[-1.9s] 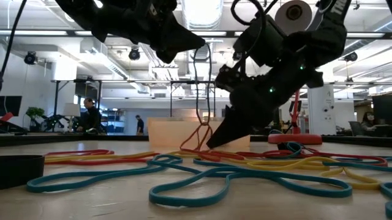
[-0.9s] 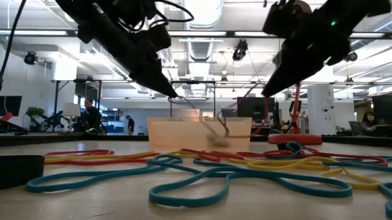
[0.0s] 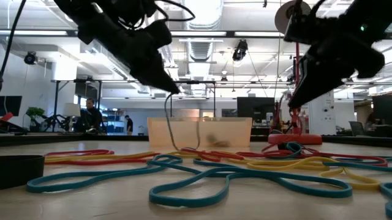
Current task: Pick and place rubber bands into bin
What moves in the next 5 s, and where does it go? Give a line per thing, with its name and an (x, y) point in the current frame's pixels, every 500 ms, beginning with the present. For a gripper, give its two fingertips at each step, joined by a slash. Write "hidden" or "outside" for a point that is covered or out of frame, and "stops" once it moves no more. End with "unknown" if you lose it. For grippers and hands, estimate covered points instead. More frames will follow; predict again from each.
teal rubber band: (183, 124) (188, 103) (182, 75) (178, 93) (178, 111) (178, 112) hidden hidden hidden hidden hidden
red rubber band: (282, 126) (284, 145) (284, 150) (284, 150) (284, 150) (284, 150) (283, 151) (281, 151) (264, 136) (244, 117) (224, 98)
robot's left gripper: (177, 90)/(177, 90) (186, 70)/(186, 70) (182, 43)/(182, 43) (178, 65)/(178, 65) (178, 82)/(180, 82) (174, 85)/(176, 85) (165, 74)/(167, 72) (159, 69)/(160, 66) (157, 70)/(158, 67) (158, 68)/(158, 64) (156, 73)/(154, 69)
robot's right gripper: (290, 109)/(290, 109) (293, 148)/(291, 144) (293, 147)/(291, 143) (291, 145)/(289, 142) (286, 133)/(282, 128) (270, 134)/(265, 129) (269, 154)/(263, 148) (268, 152)/(268, 152) (254, 118)/(254, 118) (224, 73)/(224, 73) (215, 74)/(215, 74)

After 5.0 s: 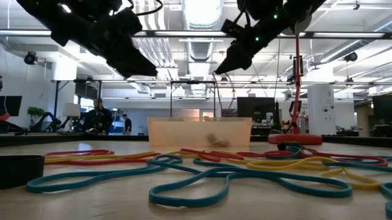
red rubber band: (224, 98) (219, 107) (215, 117) hidden hidden hidden hidden hidden hidden hidden hidden
red rubber band: (80, 153) (80, 153) (80, 153) (80, 153) (79, 153) (78, 153) (91, 144) (150, 97) (181, 66) (185, 103) hidden
robot's left gripper: (156, 73)/(154, 69) (148, 104)/(143, 101) (123, 122)/(115, 119) (119, 132)/(107, 132) (116, 157)/(104, 159) (94, 167)/(93, 167) (123, 131)/(123, 131) (161, 60)/(161, 60) (182, 44)/(182, 44) (186, 86)/(186, 86) (187, 91)/(189, 93)
robot's right gripper: (215, 74)/(215, 74) (213, 102)/(213, 102) (208, 95)/(207, 96) (217, 77)/(210, 81) (237, 45)/(225, 54) (247, 38)/(237, 45) (252, 39)/(245, 43) (244, 55)/(240, 57) (285, 115)/(282, 115) (292, 126)/(287, 125) (294, 129)/(283, 125)

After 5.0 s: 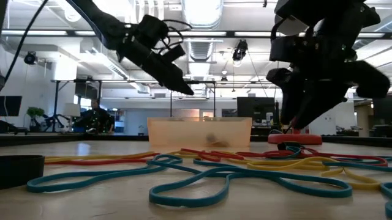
robot's left gripper: (187, 91)/(189, 93) (168, 71)/(170, 71) (151, 60)/(153, 58) (147, 75)/(148, 74) (148, 74)/(149, 73) (148, 75)/(149, 74) (147, 75)/(149, 74) (146, 77)/(148, 76) (146, 78)/(147, 77) (144, 83)/(145, 82) (145, 82)/(146, 81)
robot's right gripper: (294, 129)/(283, 125) (296, 150)/(283, 144) (280, 142)/(271, 137) (279, 142)/(274, 140) (298, 150)/(291, 147) (303, 152)/(291, 146) (312, 153)/(306, 151) (359, 150)/(348, 149) (340, 147)/(328, 146) (330, 160)/(320, 158) (321, 156)/(321, 156)

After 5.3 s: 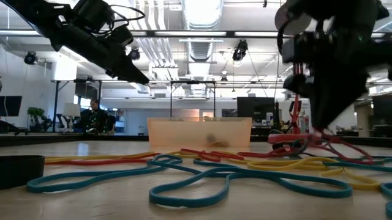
red rubber band: (336, 147) (299, 68) (276, 38) (264, 28) (246, 45) (225, 66) (214, 102) (211, 116) hidden hidden hidden
red rubber band: (283, 150) (292, 121) (280, 98) (257, 99) (255, 121) (257, 147) stops
robot's left gripper: (145, 81)/(147, 81) (147, 77)/(149, 76) (148, 76)/(149, 75) (148, 76)/(150, 75) (151, 69)/(153, 67) (152, 67)/(154, 65) (152, 67)/(154, 65) (152, 67)/(154, 65) (152, 63)/(148, 59) (153, 74)/(149, 70) (159, 83)/(156, 80)
robot's right gripper: (317, 127)/(317, 127) (285, 27)/(285, 27) (256, 7)/(256, 7) outside (247, 11)/(246, 11) (218, 44)/(218, 44) (212, 85)/(212, 85) (209, 90)/(210, 90) (243, 93)/(240, 97) (261, 117)/(255, 120) (255, 115)/(249, 118)

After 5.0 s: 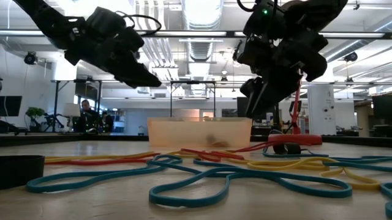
red rubber band: (257, 147) (254, 145) (250, 143) (246, 141) (240, 72) (265, 66) (276, 120) (288, 140) (287, 145) (282, 144) (275, 142)
teal rubber band: (293, 151) (290, 150) (287, 149) (285, 149) (253, 80) (273, 74) (292, 126) (299, 141) (297, 144) (291, 144) (284, 145)
small wide black band: (287, 148) (287, 148) (287, 148) (287, 148) (272, 148) (268, 149) stops
robot's left gripper: (159, 83)/(156, 80) (159, 68)/(155, 64) (157, 63)/(153, 58) stops
robot's right gripper: (255, 115)/(249, 118) (253, 129)/(248, 131) (258, 151)/(254, 152) (247, 130)/(247, 130) (234, 42)/(234, 42) (254, 34)/(254, 34) (263, 111)/(263, 111) (268, 148)/(268, 148) (264, 141)/(264, 141) (264, 141)/(263, 141) (261, 139)/(261, 139)

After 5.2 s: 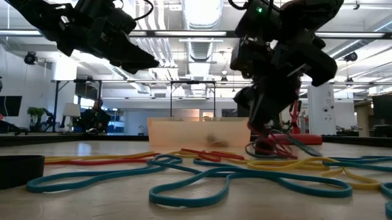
red rubber band: (273, 141) (266, 143) (259, 144) (263, 149) (262, 149) (262, 149) (262, 149) (262, 149) (262, 149) (265, 150) (266, 151)
teal rubber band: (282, 145) (275, 146) (269, 147) (262, 150) (265, 150) (265, 150) (265, 150) (265, 150) (265, 150) (261, 151) (257, 152)
robot's right gripper: (252, 128)/(252, 128) (236, 60)/(236, 60) (239, 50)/(239, 50) (240, 49)/(238, 52) (247, 98)/(243, 102) (252, 130)/(247, 133) (253, 136)/(249, 138) (253, 139)/(250, 140) (254, 140)/(250, 141) (258, 154)/(256, 155) (259, 154)/(257, 154)

